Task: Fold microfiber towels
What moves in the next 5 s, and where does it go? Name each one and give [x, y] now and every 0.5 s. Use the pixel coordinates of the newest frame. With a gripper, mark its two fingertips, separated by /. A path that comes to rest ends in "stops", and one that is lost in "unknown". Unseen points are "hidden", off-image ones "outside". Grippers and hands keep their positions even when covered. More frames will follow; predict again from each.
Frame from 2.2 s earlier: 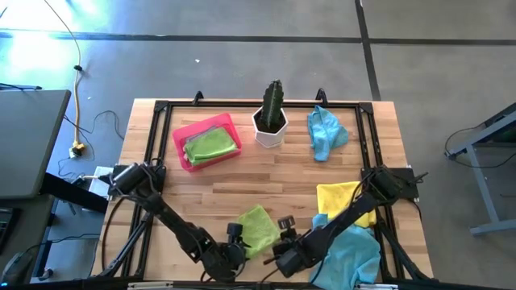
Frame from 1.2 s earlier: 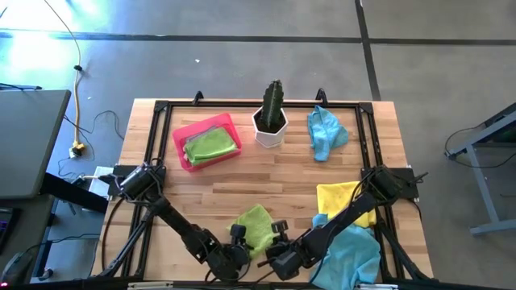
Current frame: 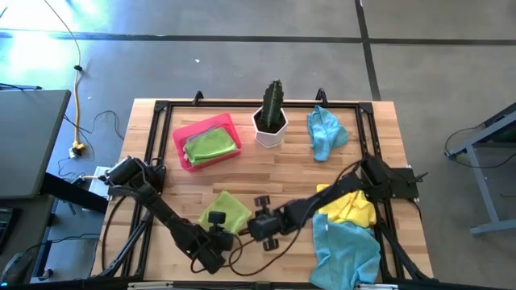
green microfiber towel: [225, 213] [223, 213] [223, 213] [225, 213] [230, 205] [225, 175] [241, 148] [237, 138] [228, 133] [221, 134] [214, 139]
robot's left gripper: [227, 235]/[227, 238] [220, 225]/[218, 235] [216, 223]/[214, 233] [220, 223]/[219, 227] [218, 213]/[218, 214] [226, 165]/[226, 165] [244, 131]/[244, 132] [248, 117]/[248, 117] [222, 130]/[221, 130] [205, 141]/[205, 141] [195, 146]/[194, 148]
robot's right gripper: [255, 225]/[254, 220] [254, 219]/[253, 214] [251, 217]/[250, 213] [253, 224]/[252, 219] [261, 218]/[260, 213] [269, 214]/[268, 209] [272, 214]/[271, 209] [272, 207]/[272, 202] [271, 201]/[271, 195] stops

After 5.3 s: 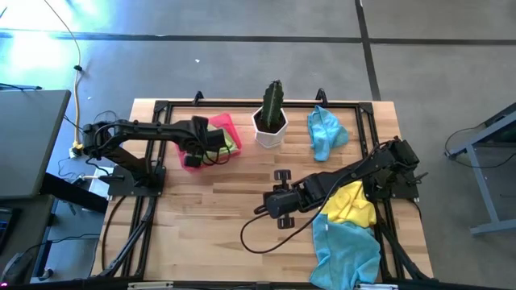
light blue microfiber towel: [344, 254] [344, 254] [344, 254] [344, 254] [344, 254] [344, 254] [344, 254] [341, 252] [331, 246] [318, 238] [305, 230]
robot's left gripper: [198, 139]/[197, 144] [195, 145]/[196, 154] [221, 166]/[223, 175] [246, 218]/[245, 228] [251, 222]/[250, 232] [252, 223]/[251, 233] [252, 223]/[252, 233] [252, 223]/[252, 233] [251, 229]/[250, 239] [264, 230]/[262, 240] [273, 219]/[273, 228]
robot's right gripper: [271, 202]/[271, 197] [280, 202]/[280, 197] [309, 202]/[310, 197] [325, 224]/[328, 221] [320, 256]/[328, 252] [320, 255]/[329, 253] [320, 256]/[327, 252] [321, 249]/[321, 249] [304, 236]/[304, 236] [283, 216]/[283, 215] [279, 217]/[279, 217]

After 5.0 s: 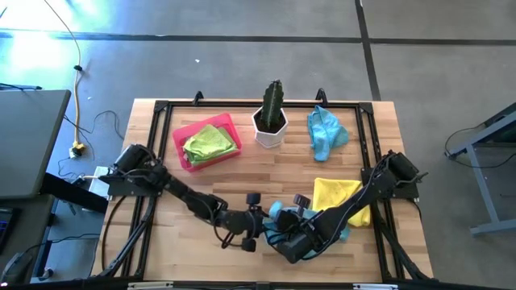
light blue microfiber towel: [305, 230] [304, 232] [298, 232] [277, 239] [276, 239] [270, 240] [263, 240] [257, 240] stops
robot's left gripper: [273, 219]/[273, 228] [269, 227]/[269, 231] [263, 238]/[263, 238] [224, 234]/[224, 234] [225, 234]/[225, 234] [235, 240]/[235, 240] [225, 248]/[225, 249] [217, 258]/[217, 258] [224, 249]/[224, 249] [223, 247]/[223, 247] [221, 241]/[221, 241]
robot's right gripper: [279, 217]/[279, 217] [278, 217]/[278, 217] [278, 221]/[280, 215] [275, 217]/[274, 209] [251, 222]/[249, 213] [250, 221]/[248, 213] [248, 215]/[247, 206] [244, 210]/[243, 203] [243, 221]/[241, 213] [266, 222]/[265, 214] [274, 246]/[271, 238]

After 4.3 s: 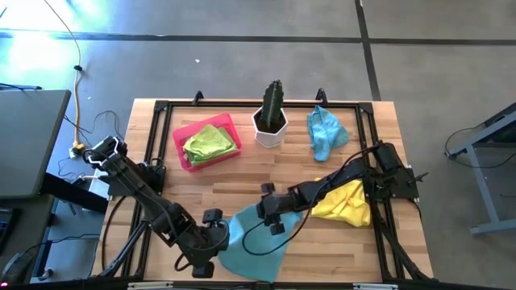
light blue microfiber towel: [257, 241] [256, 241] [255, 241] [257, 240] [258, 241] [258, 240] [258, 235] [258, 230] [257, 227] [257, 224] [255, 222]
robot's left gripper: [226, 250]/[226, 250] [222, 241]/[222, 241] [221, 242]/[221, 242] [227, 241]/[227, 241] [234, 246]/[234, 246] [230, 245]/[230, 245] [233, 218]/[233, 218] [232, 206]/[232, 206] [233, 196]/[233, 196] [233, 191]/[233, 191] [223, 215]/[223, 215]
robot's right gripper: [258, 217]/[257, 209] [273, 240]/[271, 232] [257, 236]/[254, 228] [245, 240]/[240, 231] [244, 240]/[239, 232] [249, 236]/[244, 227] [265, 242]/[260, 233] [275, 235]/[271, 226] [267, 236]/[266, 230] [278, 229]/[278, 223] [276, 221]/[276, 212]

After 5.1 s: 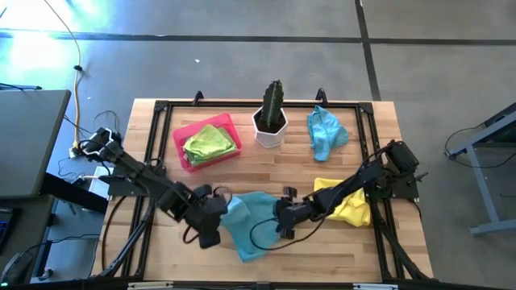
light blue microfiber towel: [255, 222] [256, 223] [258, 234] [255, 236] [253, 228] stops
robot's left gripper: [221, 219]/[221, 219] [219, 233]/[219, 233] [215, 240]/[215, 240] [219, 246]/[219, 246] [219, 246]/[219, 246] [219, 246]/[219, 246] [219, 246]/[219, 246] stops
robot's right gripper: [273, 219]/[274, 209] [266, 203]/[269, 195] [285, 247]/[284, 240] [261, 216]/[260, 208] [278, 208]/[278, 200] [256, 189]/[256, 181] [240, 198]/[237, 189] [227, 197]/[224, 188] [226, 200]/[223, 192] [229, 200]/[227, 194] [230, 195]/[229, 195]

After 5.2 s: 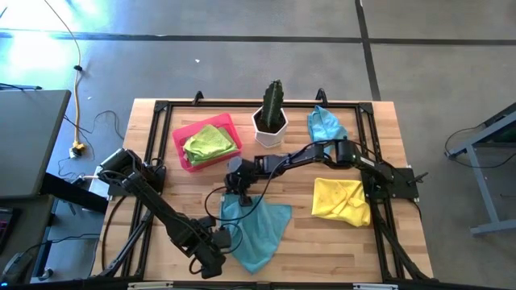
light blue microfiber towel: [253, 228] [258, 230] [261, 230] [262, 224] [267, 206] [264, 169] [261, 157] [258, 184] [258, 207] [258, 211] [257, 203]
robot's left gripper: [219, 250]/[219, 250] [217, 248]/[217, 248] [214, 238]/[214, 238] [220, 223]/[220, 223] [220, 199]/[220, 199] [223, 155]/[223, 155] [228, 137]/[228, 137] [235, 219]/[235, 219] [237, 246]/[237, 246] [234, 258]/[234, 258] [227, 212]/[227, 212]
robot's right gripper: [229, 194]/[229, 194] [245, 192]/[245, 192] [259, 182]/[259, 182] [269, 174]/[269, 174] [278, 156]/[278, 156] [286, 125]/[286, 125] [290, 121]/[290, 121] [290, 192]/[290, 192] [291, 217]/[291, 217] [294, 229]/[294, 229] [289, 189]/[289, 189]

